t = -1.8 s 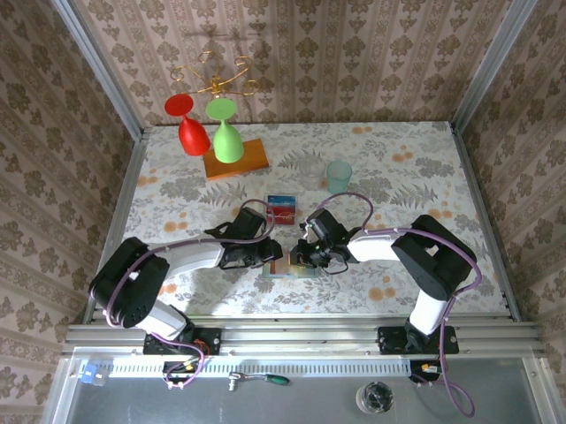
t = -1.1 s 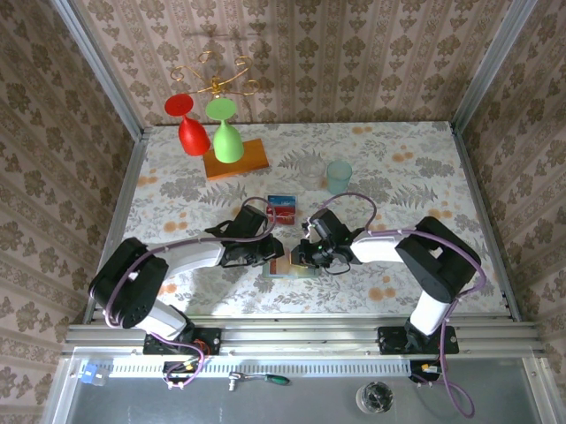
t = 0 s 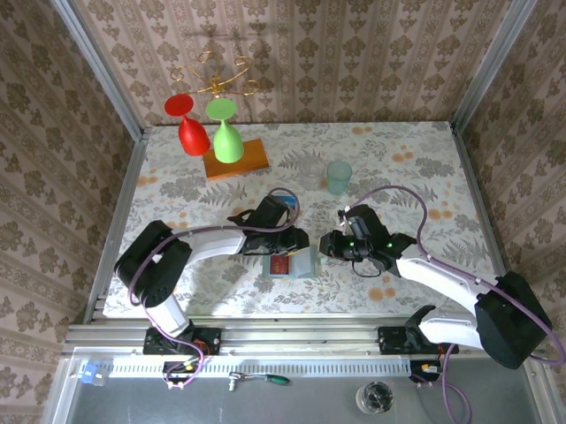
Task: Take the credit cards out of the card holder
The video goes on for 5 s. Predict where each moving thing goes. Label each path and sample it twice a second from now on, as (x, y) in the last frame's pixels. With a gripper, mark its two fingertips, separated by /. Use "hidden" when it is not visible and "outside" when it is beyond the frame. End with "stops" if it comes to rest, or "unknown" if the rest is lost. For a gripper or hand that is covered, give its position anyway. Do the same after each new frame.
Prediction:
robot's left gripper: (300, 248)/(308, 245) (306, 246)/(315, 243) (291, 236)/(298, 232) (267, 259)/(275, 254) (268, 261)/(276, 257) (269, 263)/(277, 259) (270, 262)/(276, 259) (270, 257)/(273, 256) stops
robot's right gripper: (320, 245)/(324, 247) (320, 247)/(325, 248) (300, 253)/(304, 255) (286, 257)/(290, 258) (286, 257)/(290, 258) (288, 257)/(291, 258) (289, 257)/(293, 257) (289, 257)/(293, 258) (288, 257)/(293, 258) (287, 256)/(292, 258) (284, 257)/(288, 258)

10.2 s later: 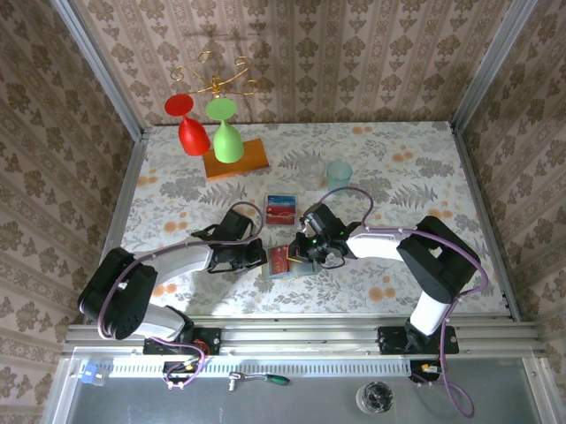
red credit card: (279, 260) (279, 260) (279, 260) (282, 259) (284, 258) (287, 257) (298, 254) (301, 246) (306, 240) (308, 234) (297, 225)
robot's left gripper: (265, 261)/(265, 261) (271, 255)/(272, 255) (270, 259)/(270, 259) (269, 259)/(270, 259) (269, 259)/(269, 258) (269, 259)/(269, 258) (268, 258)/(268, 257) (271, 252)/(272, 252) (282, 258)/(282, 258) (281, 260)/(282, 260) (272, 246)/(272, 246)
robot's right gripper: (289, 255)/(289, 256) (289, 255)/(289, 255) (289, 255)/(289, 255) (293, 255)/(293, 255) (289, 254)/(290, 255) (292, 254)/(292, 254) (304, 253)/(304, 253) (305, 243)/(305, 243) (312, 232)/(313, 232) (313, 232)/(313, 232) (300, 222)/(300, 221)

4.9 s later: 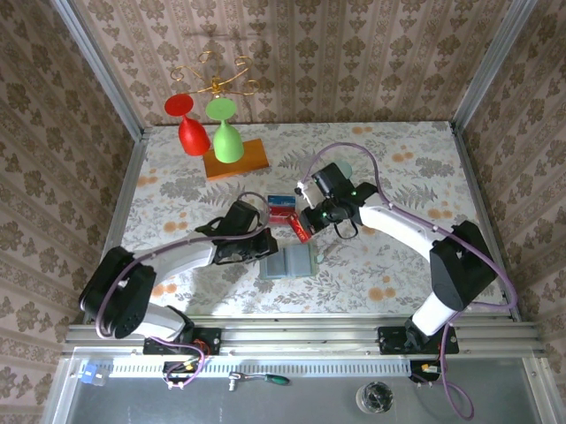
red credit card: (299, 227) (291, 215) (288, 215) (285, 215) stops
robot's left gripper: (277, 249)/(277, 249) (255, 248)/(255, 247) (249, 248)/(250, 248) (246, 251)/(246, 250) (247, 252)/(247, 251) (249, 253)/(249, 253) (260, 256)/(260, 255) (262, 260)/(262, 259) stops
robot's right gripper: (302, 223)/(302, 223) (293, 210)/(293, 210) (283, 196)/(283, 196) (284, 202)/(284, 201) (284, 207)/(285, 203) (283, 211)/(285, 206) (286, 231)/(290, 229) (278, 251)/(283, 250) (271, 258)/(278, 258) (271, 261)/(278, 261) (276, 261)/(284, 262)

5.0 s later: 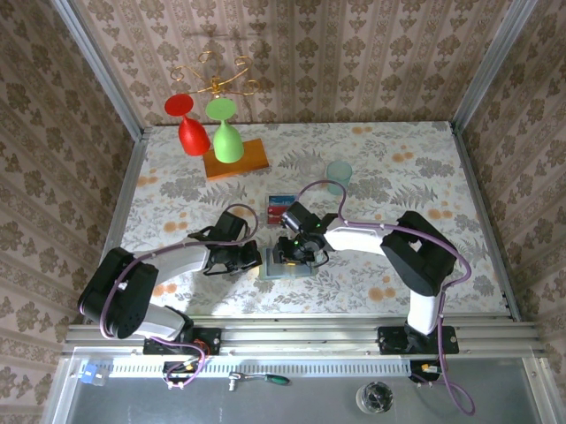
robot's left gripper: (259, 263)/(260, 263) (261, 257)/(263, 256) (265, 257)/(272, 253) (267, 256)/(275, 252) (268, 256)/(275, 252) (268, 257)/(276, 253) (272, 257)/(277, 254) (274, 256)/(279, 253) (273, 259)/(280, 256) stops
robot's right gripper: (276, 261)/(284, 261) (279, 262)/(286, 263) (279, 260)/(285, 262) (280, 259)/(286, 261) (283, 260)/(287, 262) (287, 262)/(288, 262) stops

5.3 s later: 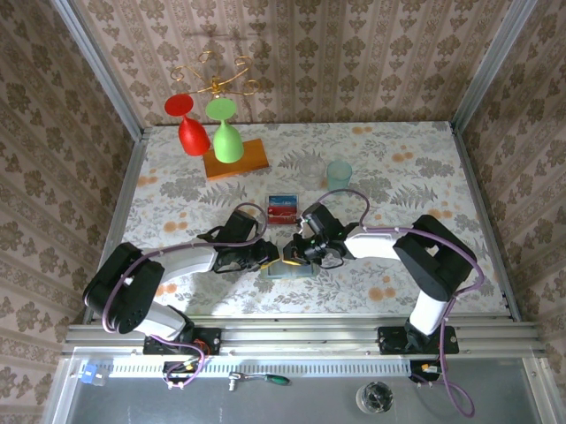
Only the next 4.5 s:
robot's left gripper: (272, 261)/(278, 257) (270, 258)/(277, 254) (270, 259)/(277, 255) (272, 258)/(279, 255) (275, 256)/(281, 253) (288, 251)/(297, 247) (297, 257)/(308, 252) (291, 253)/(303, 248) (273, 253)/(282, 247) (267, 251)/(270, 249)
robot's right gripper: (283, 259)/(285, 259) (290, 265)/(292, 265) (292, 266)/(294, 266) (292, 266)/(294, 266) (292, 261)/(296, 262) (307, 250)/(311, 251) (317, 251)/(323, 253) (312, 256)/(318, 258) (297, 258)/(302, 260) (286, 257)/(292, 258)

